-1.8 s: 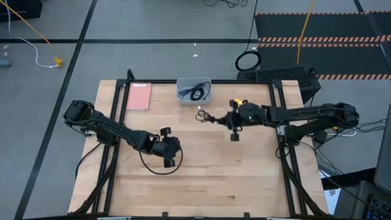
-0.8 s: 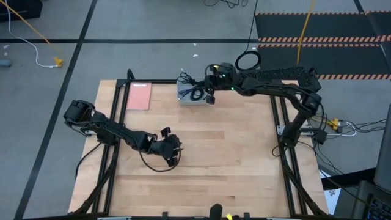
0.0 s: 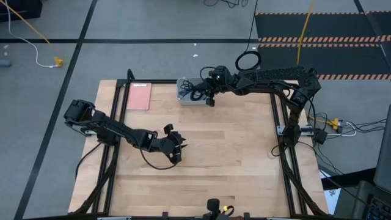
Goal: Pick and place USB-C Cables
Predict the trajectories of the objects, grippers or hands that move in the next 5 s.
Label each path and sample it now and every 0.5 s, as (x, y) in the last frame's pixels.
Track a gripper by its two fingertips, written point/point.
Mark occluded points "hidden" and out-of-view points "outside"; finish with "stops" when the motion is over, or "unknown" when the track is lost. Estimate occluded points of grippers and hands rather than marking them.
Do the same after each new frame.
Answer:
bundled black USB-C cable: (188, 86) (188, 88) (188, 89) (188, 93) stops
robot's left gripper: (186, 140)/(187, 145) (186, 140)/(188, 145) (186, 140)/(188, 145) (188, 139)/(190, 144) (190, 136)/(192, 141) (192, 133)/(194, 138) (187, 124)/(188, 130) (185, 116)/(187, 121) (183, 121)/(185, 126) (179, 131)/(180, 136) (179, 128)/(180, 133)
robot's right gripper: (198, 91)/(198, 90) (198, 94)/(198, 92) (199, 95)/(199, 94) (199, 95)/(199, 92) (199, 92)/(200, 87) (206, 94)/(207, 88) (222, 112)/(222, 105) (233, 121)/(233, 116) (234, 123)/(234, 122) (235, 126)/(235, 126) (238, 125)/(238, 125)

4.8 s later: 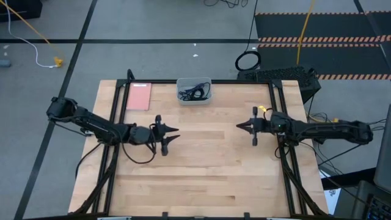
robot's left gripper: (179, 130)/(180, 135) (179, 127)/(180, 132) (170, 126)/(171, 130) (163, 129)/(163, 130) (161, 130)/(161, 130) (161, 129)/(161, 129) (161, 128)/(161, 129) (161, 128)/(161, 128) (160, 127)/(160, 128) (157, 129)/(157, 129) (154, 127)/(154, 127)
robot's right gripper: (236, 125)/(236, 125) (239, 125)/(239, 125) (240, 129)/(240, 129) (240, 130)/(240, 130) (240, 128)/(240, 128) (243, 126)/(243, 126) (243, 127)/(243, 127) stops

